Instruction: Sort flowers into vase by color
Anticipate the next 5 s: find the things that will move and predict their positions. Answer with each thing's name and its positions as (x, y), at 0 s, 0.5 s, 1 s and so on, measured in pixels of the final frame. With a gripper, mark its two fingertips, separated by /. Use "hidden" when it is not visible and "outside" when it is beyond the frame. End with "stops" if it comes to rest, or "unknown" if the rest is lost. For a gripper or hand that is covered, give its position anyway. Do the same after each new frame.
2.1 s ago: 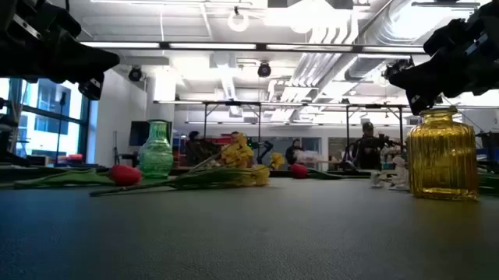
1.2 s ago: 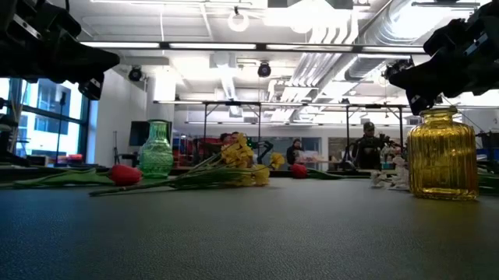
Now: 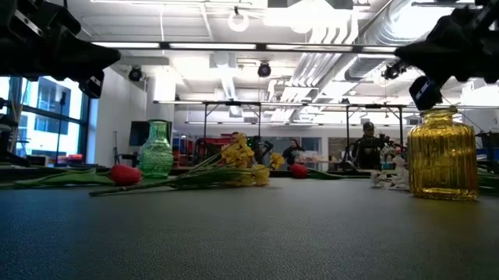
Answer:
white flower bunch: (437, 177) (437, 177) (437, 177) (437, 177) (437, 177) (437, 177) (413, 111) (383, 28) (385, 16) (395, 20) (402, 30)
right gripper: (394, 51)/(395, 54) (382, 2)/(385, 5) (403, 47)/(398, 42) (423, 92)/(411, 80) (467, 148)/(441, 139) (465, 173)/(455, 170) (430, 116)/(429, 117) (391, 42)/(394, 45) (389, 31)/(392, 34) (396, 35)/(399, 38) (400, 44)/(404, 49)

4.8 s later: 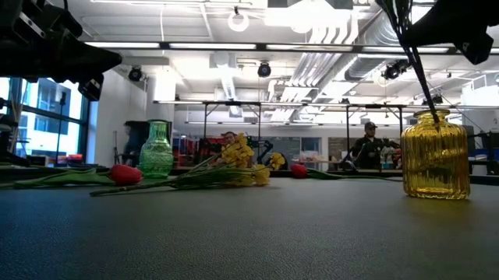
white flower bunch: (402, 25) (404, 39) (404, 54) (387, 56) stops
yellow flower bunch: (212, 170) (212, 170) (212, 170) (212, 170) (212, 170) (212, 170) (212, 170) (216, 170) (217, 152) (199, 82) (180, 12)
left gripper: (122, 58)/(121, 61) (122, 58)/(121, 61) (122, 58)/(121, 61) (122, 58)/(121, 61) (126, 68)/(124, 71) (147, 96)/(142, 98) (170, 125)/(161, 126) (183, 160)/(175, 159) (184, 171)/(178, 170) (177, 102)/(171, 106) (170, 34)/(165, 41)
right gripper: (401, 39)/(403, 43) (398, 53)/(405, 63) (398, 65)/(409, 81) (424, 37)/(431, 40) outside outside outside (356, 94)/(364, 99) (342, 82)/(350, 88) (322, 43)/(336, 57) (303, 5)/(323, 26)

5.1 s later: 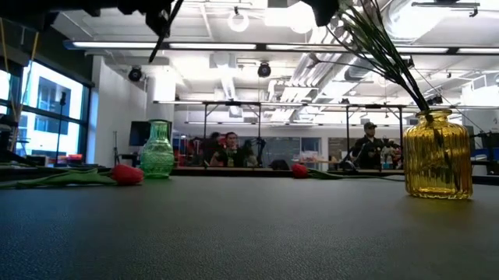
white flower bunch: (384, 58) (384, 58) (384, 58) (384, 58) (384, 58) (384, 58) (384, 58) (387, 56) (414, 50) (428, 48) (423, 51)
yellow flower bunch: (178, 3) (179, 2) (250, 2) (266, 2) hidden (476, 3) (434, 6) (431, 9) (432, 9) (433, 11) (431, 13)
yellow glass vase: (437, 156) (437, 156) (437, 156) (437, 156) (437, 156) (437, 156) (437, 156) (435, 154) (431, 154) (422, 155) (420, 156)
left gripper: (169, 25)/(164, 33) (182, 5)/(177, 9) outside outside (257, 86)/(222, 80) (246, 102)/(228, 104) (251, 94)/(246, 97) (251, 94)/(246, 97) (252, 94)/(248, 97) stops
right gripper: (300, 0)/(321, 22) outside outside outside outside outside (402, 6)/(405, 11) (397, 13)/(400, 19) (396, 13)/(399, 18) (395, 11)/(399, 17) (395, 18)/(398, 23)

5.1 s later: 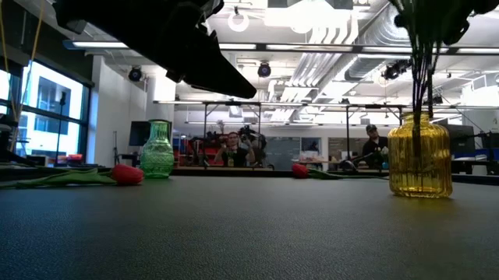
white flower bunch: (421, 51) (403, 55) (392, 56) (392, 56) (392, 56) (391, 56) (389, 58) (386, 59) (373, 63) (360, 68) (359, 68)
yellow flower bunch: (430, 14) (419, 13) (404, 11) (397, 26) (387, 44) (372, 68) (362, 78) (362, 78) (364, 79) (366, 81) (361, 82)
yellow glass vase: (419, 156) (394, 157) stops
left gripper: (256, 93)/(250, 97) (257, 92)/(251, 96) (257, 91)/(252, 96) (257, 91)/(252, 96) (257, 91)/(252, 96) (257, 91)/(252, 96) (258, 91)/(252, 96) (265, 90)/(260, 95) (298, 83)/(293, 89) (331, 77)/(325, 82) (238, 92)/(233, 95)
right gripper: (395, 20)/(398, 25) (387, 19)/(390, 24) (380, 16)/(383, 20) (367, 49)/(370, 54) (372, 54)/(378, 50) (392, 47)/(408, 33) (440, 28)/(469, 49) (459, 16)/(470, 19) (416, 26)/(424, 18) (373, 36)/(377, 17) (409, 24)/(417, 8)

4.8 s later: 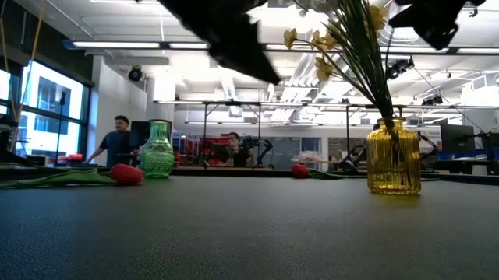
red tulip: (75, 178) (75, 178) (75, 178) (92, 170) (110, 163) (160, 102) (178, 54) (174, 59) (177, 74) (176, 93) (173, 105)
left gripper: (280, 81)/(275, 84) (175, 110)/(171, 110) (91, 146)/(84, 144) (113, 149)/(107, 148) (135, 153)/(129, 152) (177, 84)/(172, 85) (187, 27)/(181, 29) (182, 30)/(177, 32) (186, 39)/(181, 44) (180, 32)/(178, 51) (152, 32)/(154, 54)
right gripper: (388, 23)/(396, 2) (441, 27)/(448, 16) (457, 106)/(465, 107) (447, 104)/(454, 106) (437, 102)/(443, 105) (428, 99)/(433, 103) (421, 96)/(425, 92) (419, 94)/(422, 86) stops

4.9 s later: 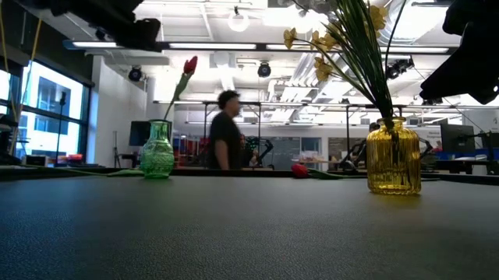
red tulip: (95, 171) (95, 171) (95, 171) (95, 171) (95, 171) (95, 171) (95, 171) (95, 171) (91, 170) (88, 166) (85, 156)
left gripper: (158, 23)/(157, 48) (126, 69)/(141, 78) (94, 114)/(125, 107) (69, 152)/(114, 131) (76, 155)/(120, 131) (69, 161)/(116, 138) (61, 167)/(112, 145) (60, 170)/(77, 163) (60, 171)/(64, 170) (57, 165)/(60, 164) (57, 154)/(60, 154)

